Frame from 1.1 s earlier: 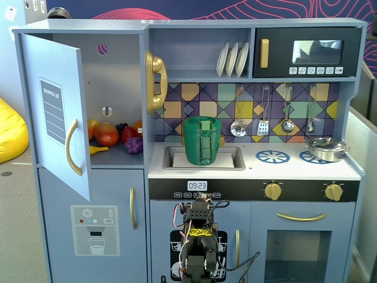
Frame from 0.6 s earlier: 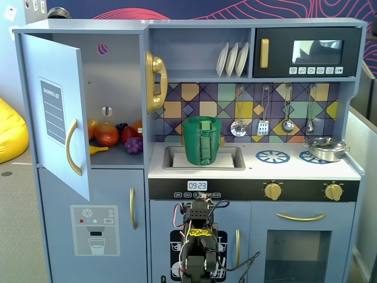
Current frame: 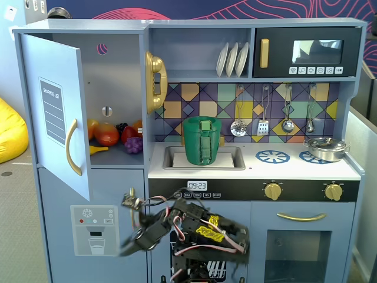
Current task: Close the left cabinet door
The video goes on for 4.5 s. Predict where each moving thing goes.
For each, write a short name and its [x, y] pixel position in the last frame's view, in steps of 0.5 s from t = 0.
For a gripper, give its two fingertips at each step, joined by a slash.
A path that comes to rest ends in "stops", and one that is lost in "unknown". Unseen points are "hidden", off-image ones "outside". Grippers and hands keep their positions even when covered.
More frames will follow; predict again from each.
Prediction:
blue cabinet door with shopping list: [57, 113] [57, 113] [57, 113] [65, 111] [77, 107] [85, 101] stops
black robot gripper: [118, 256]/[121, 247] [49, 235]/[50, 225] [22, 210]/[24, 201] [44, 198]/[47, 189] [73, 169]/[78, 163] [104, 149]/[111, 144] [108, 168]/[115, 162] [143, 194]/[147, 188] [178, 220]/[180, 215] [199, 235]/[199, 231]

